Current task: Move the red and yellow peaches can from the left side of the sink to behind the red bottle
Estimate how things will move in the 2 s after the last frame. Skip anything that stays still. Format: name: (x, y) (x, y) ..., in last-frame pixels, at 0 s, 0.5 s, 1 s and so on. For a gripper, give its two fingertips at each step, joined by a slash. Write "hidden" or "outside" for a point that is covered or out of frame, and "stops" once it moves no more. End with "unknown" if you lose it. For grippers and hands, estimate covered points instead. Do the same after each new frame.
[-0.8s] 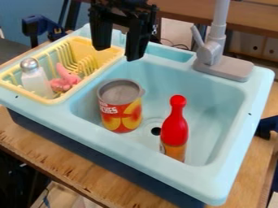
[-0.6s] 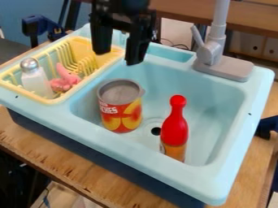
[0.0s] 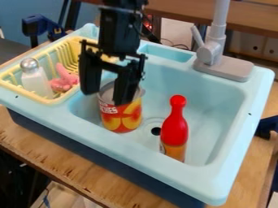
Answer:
red and yellow peaches can: (120, 106) (123, 105) (138, 100) (158, 97) (162, 97)
black robot gripper: (92, 92)/(121, 104) (91, 108)/(120, 120) (107, 103)/(132, 117) (130, 90)/(154, 107) (106, 70)/(135, 87)

